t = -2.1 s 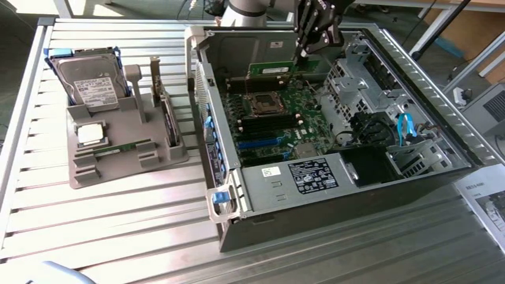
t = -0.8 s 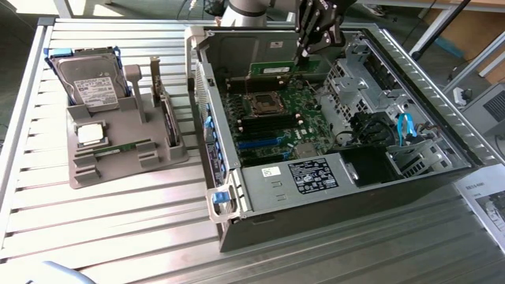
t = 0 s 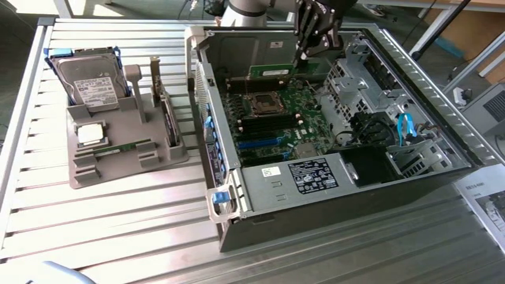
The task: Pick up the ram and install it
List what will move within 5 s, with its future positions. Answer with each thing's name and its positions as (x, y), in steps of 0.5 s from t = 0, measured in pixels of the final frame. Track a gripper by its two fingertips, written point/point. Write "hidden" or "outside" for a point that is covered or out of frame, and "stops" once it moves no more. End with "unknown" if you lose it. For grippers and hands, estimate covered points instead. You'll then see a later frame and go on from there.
green RAM stick: (284, 70) (283, 74) (282, 76) (281, 78) (280, 80) (279, 83) (278, 85) (277, 88) (276, 90) (275, 92) (275, 95)
gripper: (298, 64)/(298, 64) (296, 67)/(297, 68) (295, 70)/(296, 70) (294, 72)/(295, 73) (293, 75)/(294, 75) (293, 77)/(293, 78) (292, 79)/(292, 80) (290, 82)/(291, 83) (289, 85)/(290, 86) (288, 88)/(289, 89) (287, 91)/(288, 91)

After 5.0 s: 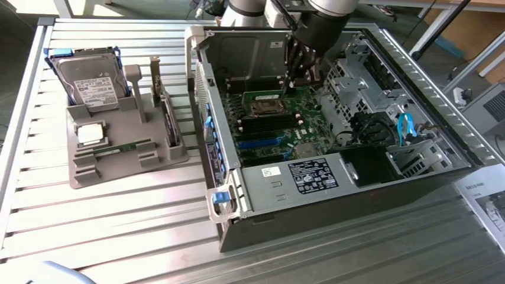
gripper: (287, 91)/(288, 91) (286, 93)/(287, 94) (285, 96)/(286, 97) (284, 98)/(285, 99) (284, 100)/(284, 101) (284, 101)/(284, 101) (286, 100)/(286, 101) stops

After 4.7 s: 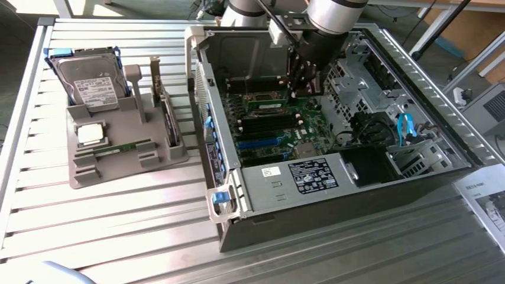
green RAM stick: (278, 103) (278, 104) (278, 105) (277, 107) (276, 109) (276, 111) (275, 112) (275, 114) stops
gripper: (290, 100)/(290, 101) (290, 100)/(290, 101) (289, 101)/(289, 102) (288, 104)/(288, 104) (287, 106)/(288, 106) (287, 108)/(287, 108) (286, 109)/(286, 110) stops

